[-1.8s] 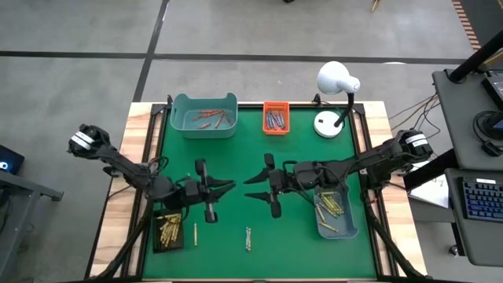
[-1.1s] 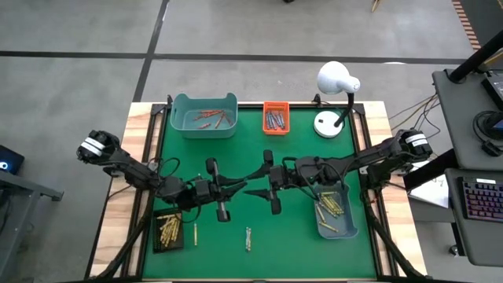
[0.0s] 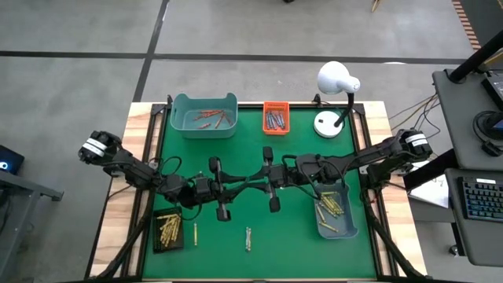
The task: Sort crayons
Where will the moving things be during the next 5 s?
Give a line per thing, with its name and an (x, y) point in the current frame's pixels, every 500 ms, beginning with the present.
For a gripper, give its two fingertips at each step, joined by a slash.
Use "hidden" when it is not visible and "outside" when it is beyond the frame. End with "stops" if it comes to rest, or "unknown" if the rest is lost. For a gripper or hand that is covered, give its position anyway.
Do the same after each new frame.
blue-gray crayon: (248, 182) hidden hidden hidden hidden (275, 120) stops
robot's left gripper: (247, 179)/(248, 183) (234, 163)/(239, 174) (232, 163)/(237, 175) (232, 164)/(238, 175) (228, 179)/(234, 186) (207, 200)/(214, 206) (196, 216)/(202, 220) (194, 224)/(196, 225) (194, 225)/(195, 226) (193, 225)/(194, 226) (199, 224)/(200, 225)
robot's right gripper: (242, 182)/(242, 181) (254, 142)/(254, 142) (275, 118)/(275, 118) (273, 118)/(278, 115) (265, 130)/(269, 126) (262, 142)/(265, 137) (261, 144)/(264, 140) (261, 149)/(263, 144) stops

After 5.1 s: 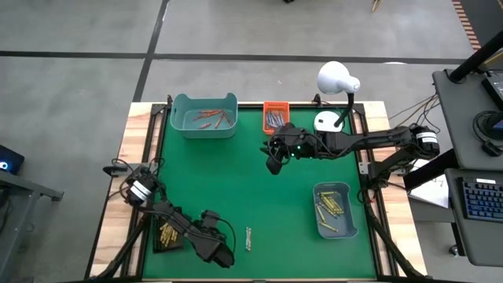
yellow crayon: hidden hidden hidden hidden hidden hidden (224, 208) (226, 191) (225, 182) (237, 191) (240, 192)
robot's left gripper: (198, 225)/(200, 226) (196, 228)/(200, 229) (198, 227)/(205, 229) (201, 228)/(208, 230) (206, 227)/(209, 228) (210, 221)/(210, 221) (233, 206)/(233, 206) (229, 188)/(229, 188) (227, 180)/(227, 180) (240, 190)/(240, 190) (241, 193)/(241, 193)
robot's right gripper: (261, 149)/(263, 144) (260, 150)/(263, 146) (260, 152)/(263, 148) (260, 153)/(262, 148) (260, 153)/(262, 149) (260, 156)/(262, 152) (260, 170)/(262, 164) (259, 178)/(260, 172) (265, 185)/(266, 179) (251, 196)/(251, 190) (246, 188)/(246, 181)

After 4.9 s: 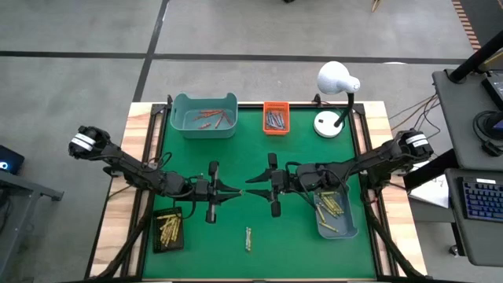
robot's left gripper: (241, 193)/(241, 193) (241, 192)/(241, 192) (242, 188)/(242, 188) (244, 186)/(244, 186) (244, 183)/(244, 189) (243, 181)/(243, 194) (243, 181)/(244, 194) (243, 182)/(244, 194) (243, 184)/(244, 196) (249, 207)/(250, 217) (244, 226)/(250, 235)
robot's right gripper: (246, 190)/(246, 183) (246, 188)/(245, 179) (245, 189)/(244, 177) (237, 188)/(237, 178) (237, 184)/(237, 184) (273, 184)/(273, 183) (317, 200)/(317, 199) (326, 207)/(327, 204) (322, 206)/(324, 201) (305, 204)/(306, 199) (308, 221)/(309, 218)

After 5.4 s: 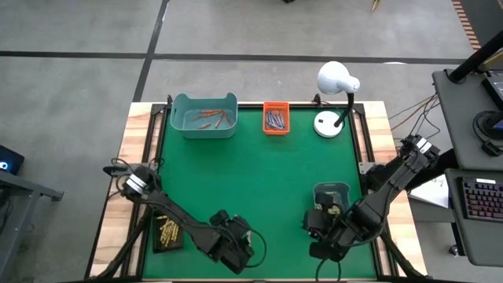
yellow crayon: hidden hidden hidden hidden (250, 240) (253, 240) (271, 241) (288, 242) (302, 243) hidden (316, 245)
blue-gray crayon: hidden hidden hidden hidden (247, 238) (248, 238) (251, 238) (250, 238) (249, 236) (248, 223) (241, 210)
robot's left gripper: (241, 226)/(247, 235) (241, 225)/(248, 233) (243, 225)/(250, 233) (242, 224)/(249, 231) (237, 222)/(244, 229) (240, 228)/(247, 236) (236, 228)/(243, 236) (248, 234)/(255, 242) (247, 234)/(247, 234) (247, 224)/(247, 224) (241, 209)/(241, 209)
robot's right gripper: (303, 226)/(303, 223) (300, 226)/(301, 223) (300, 227)/(300, 223) (300, 227)/(300, 223) (299, 226)/(300, 222) (299, 226)/(299, 223) (298, 226)/(299, 223) (298, 227)/(298, 223) (298, 227)/(298, 224) (291, 229)/(291, 226) (273, 222)/(273, 219)

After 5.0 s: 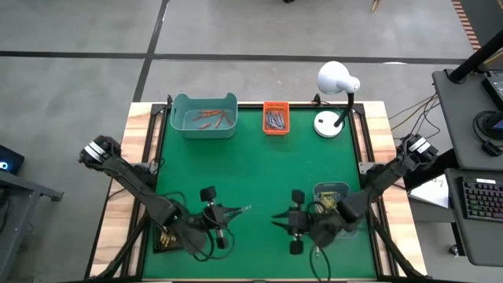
blue-gray crayon: (241, 210) (242, 198) (242, 186) (242, 183) (243, 181) hidden hidden (249, 107) stops
robot's left gripper: (241, 209)/(241, 209) (236, 195)/(236, 195) (241, 186)/(241, 186) (244, 180)/(244, 180) (244, 179)/(245, 182) (225, 154)/(231, 165) (222, 151)/(228, 162) (224, 155)/(230, 165) (224, 161)/(230, 171) (224, 161)/(230, 171) (219, 154)/(225, 165)
robot's right gripper: (273, 222)/(273, 219) (250, 198)/(249, 193) (244, 190)/(243, 178) (242, 186)/(242, 175) (241, 180)/(241, 179) (258, 135)/(258, 135) (274, 106)/(276, 105) (266, 114)/(270, 111) (264, 147)/(266, 143) (265, 141)/(267, 138) (259, 114)/(259, 114)

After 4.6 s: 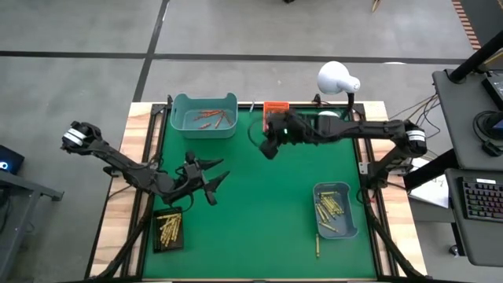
robot's left gripper: (224, 160)/(230, 171) (216, 151)/(222, 162) (204, 141)/(212, 151) (203, 140)/(211, 150) (209, 143)/(217, 153) (231, 128)/(237, 139) (246, 95)/(252, 104) (247, 92)/(251, 101) (252, 98)/(256, 107) (253, 97)/(257, 104) (249, 93)/(255, 100)
robot's right gripper: (264, 135)/(266, 134) (258, 109)/(258, 109) (255, 91)/(255, 91) (254, 93)/(257, 92) (248, 98)/(252, 95) (264, 119)/(266, 115) (275, 132)/(277, 129) (276, 133)/(278, 129) (278, 136)/(280, 133) stops

